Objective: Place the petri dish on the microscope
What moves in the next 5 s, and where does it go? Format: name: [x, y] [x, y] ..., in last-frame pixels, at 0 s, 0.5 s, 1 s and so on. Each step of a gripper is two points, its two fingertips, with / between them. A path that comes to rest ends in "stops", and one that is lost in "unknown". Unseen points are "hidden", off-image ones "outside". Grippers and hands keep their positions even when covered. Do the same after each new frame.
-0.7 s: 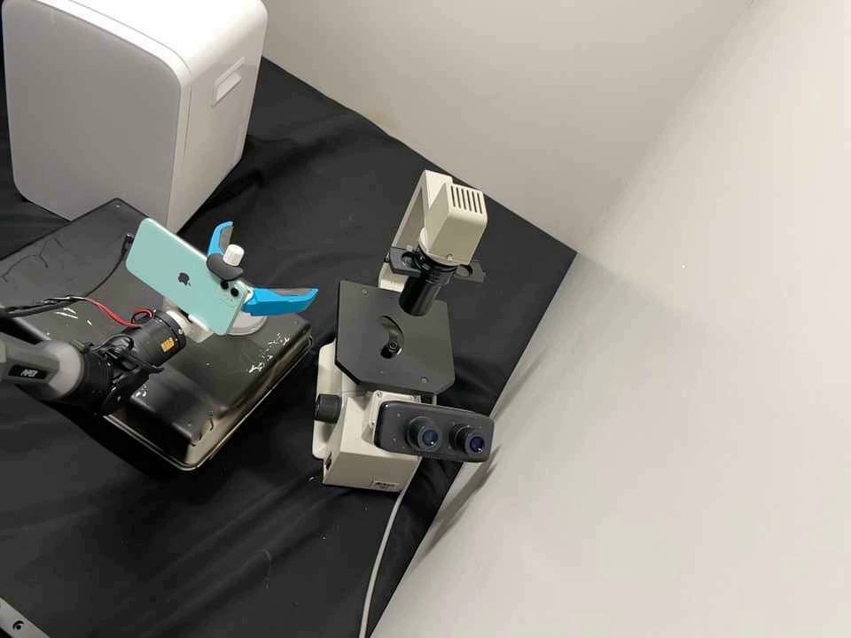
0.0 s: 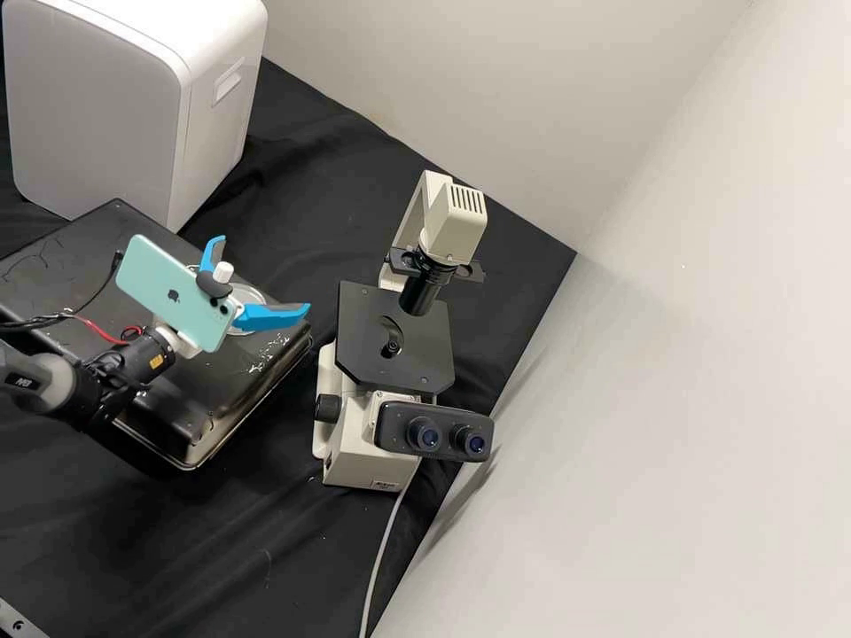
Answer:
clear petri dish: [239, 307] [239, 307] [239, 307] [239, 307] [239, 307] [239, 307] [240, 306] [242, 308] [250, 309] [269, 305] [283, 307]
blue two-finger gripper: [225, 237]/[310, 304] [212, 252]/[297, 319] [206, 263]/[290, 326] [209, 264]/[291, 324] [210, 261]/[293, 321] [209, 261]/[292, 320] [216, 262]/[291, 315] [221, 266]/[290, 317] [233, 264]/[301, 320] [258, 254]/[324, 319] [273, 256]/[337, 322]

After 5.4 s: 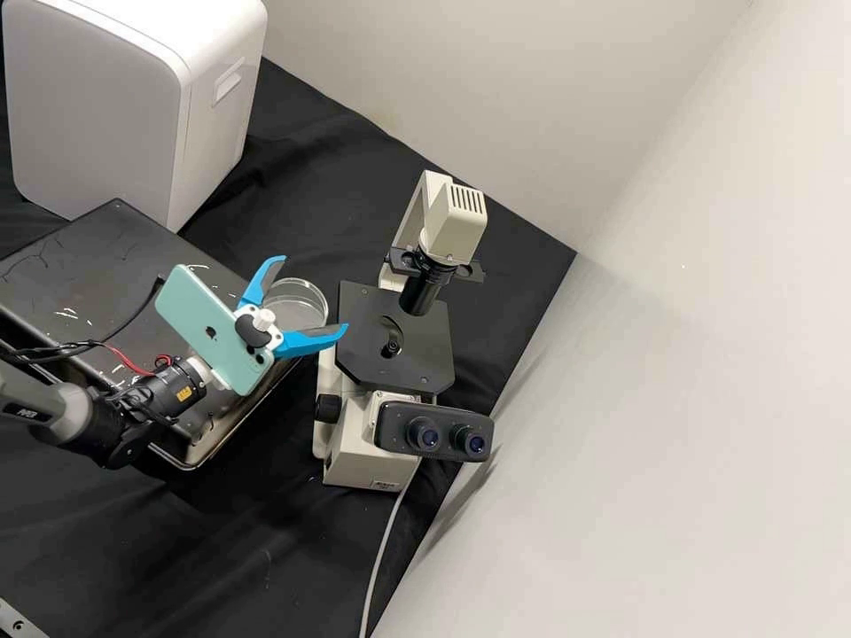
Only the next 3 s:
clear petri dish: [294, 308] [321, 322] [344, 330] [359, 328] [373, 325] stops
blue two-finger gripper: [286, 257]/[348, 324] [315, 271]/[373, 341] [340, 280]/[394, 350] [355, 279]/[408, 346] [369, 278]/[421, 342] stops

